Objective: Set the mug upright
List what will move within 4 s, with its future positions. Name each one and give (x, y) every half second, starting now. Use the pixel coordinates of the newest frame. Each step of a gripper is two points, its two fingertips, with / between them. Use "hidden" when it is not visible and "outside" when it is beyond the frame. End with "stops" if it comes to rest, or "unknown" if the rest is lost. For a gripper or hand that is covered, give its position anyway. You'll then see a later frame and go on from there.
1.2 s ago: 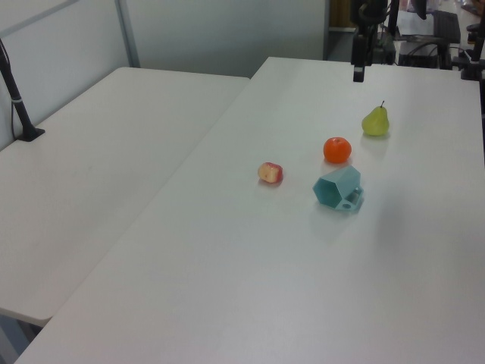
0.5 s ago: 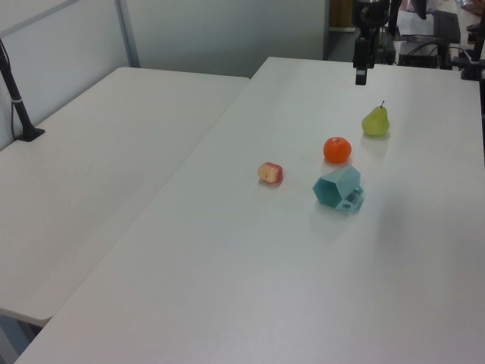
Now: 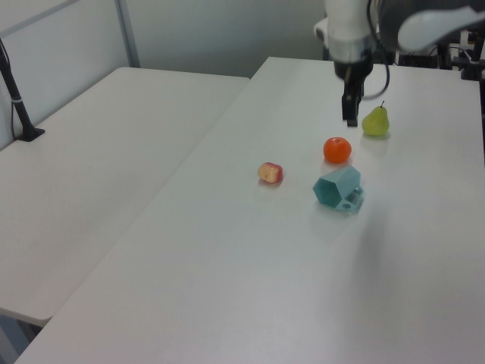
teal hexagonal mug: (339, 189) (339, 189) (339, 189) (342, 187) (353, 179) (352, 164) (328, 166) (328, 187) (330, 192)
gripper: (360, 95)/(354, 123) (348, 138)/(338, 172) (341, 164)/(330, 196) (346, 167)/(339, 188) (356, 162)/(355, 167) (357, 147)/(357, 151) (331, 149)/(330, 152) (326, 174)/(327, 177) (325, 160)/(329, 175)

